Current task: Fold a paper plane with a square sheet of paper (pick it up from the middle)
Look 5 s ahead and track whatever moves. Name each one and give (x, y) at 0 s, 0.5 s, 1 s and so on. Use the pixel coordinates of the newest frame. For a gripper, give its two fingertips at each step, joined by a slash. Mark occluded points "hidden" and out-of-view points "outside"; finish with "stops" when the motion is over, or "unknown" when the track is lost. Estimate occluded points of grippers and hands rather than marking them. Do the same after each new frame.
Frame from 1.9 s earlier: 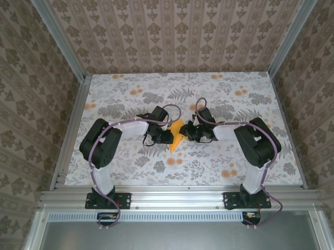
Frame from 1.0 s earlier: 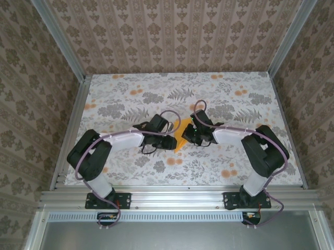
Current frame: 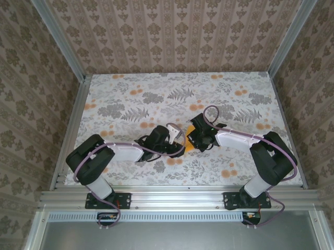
robot's left gripper: (178, 145)/(184, 149) (180, 146)/(184, 149) (181, 148)/(182, 149) (182, 148)/(182, 148) (180, 145)/(180, 145) (181, 144)/(181, 144) (180, 144)/(182, 144) (181, 140)/(184, 140) (184, 141)/(187, 141) stops
robot's right gripper: (191, 143)/(191, 143) (189, 143)/(189, 143) (188, 139)/(191, 144) (189, 134)/(194, 140) (188, 135)/(192, 138) (186, 137)/(191, 140) (188, 137)/(193, 140) (188, 137)/(193, 140) (188, 136)/(192, 139) (190, 136)/(194, 139) (190, 134)/(194, 136)

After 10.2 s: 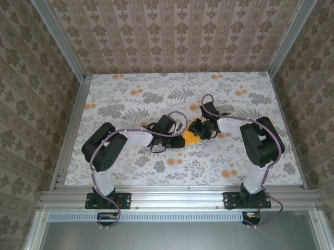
robot's left gripper: (182, 145)/(184, 145) (179, 142)/(183, 142) (180, 142)/(182, 142) (180, 142)/(181, 142) (180, 142)/(181, 142) (179, 140)/(182, 140) (181, 136)/(184, 135) (184, 134)/(187, 134) (186, 134)/(188, 134) (183, 135)/(186, 134) (179, 139)/(183, 140)

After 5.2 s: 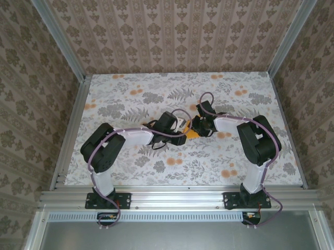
orange paper sheet: (193, 129) (193, 129) (193, 129) (196, 131) (201, 135) stops
robot's left gripper: (180, 138)/(184, 140) (179, 137)/(183, 139) (179, 136)/(181, 137) (182, 138)/(182, 138) (187, 141)/(187, 141) (188, 144)/(188, 144) (189, 145)/(189, 145) (191, 146)/(192, 146) (190, 144)/(192, 144) stops
robot's right gripper: (192, 130)/(196, 133) (192, 130)/(196, 133) (192, 130)/(196, 133) (191, 128)/(198, 133) (195, 134)/(204, 139) (196, 136)/(206, 141) (198, 139)/(206, 143) stops

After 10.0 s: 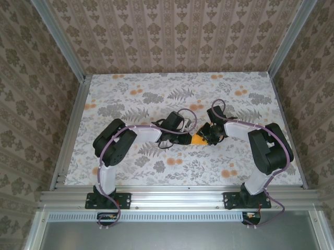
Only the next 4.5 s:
orange paper sheet: (202, 136) (202, 136) (203, 137) (203, 137) (203, 137) (195, 136) (186, 140) stops
robot's left gripper: (189, 141)/(190, 141) (190, 142)/(190, 142) (190, 142)/(190, 142) (190, 142)/(190, 142) (190, 142)/(190, 142) (179, 140)/(180, 140) (177, 143)/(178, 143) (179, 147)/(179, 147) stops
robot's right gripper: (200, 138)/(205, 142) (200, 136)/(206, 141) (199, 132)/(201, 134) (198, 135)/(200, 136) (199, 135)/(201, 137) (191, 137)/(192, 138) (181, 143)/(183, 143) (181, 143)/(182, 143) (180, 143)/(181, 143) (186, 138)/(187, 138)

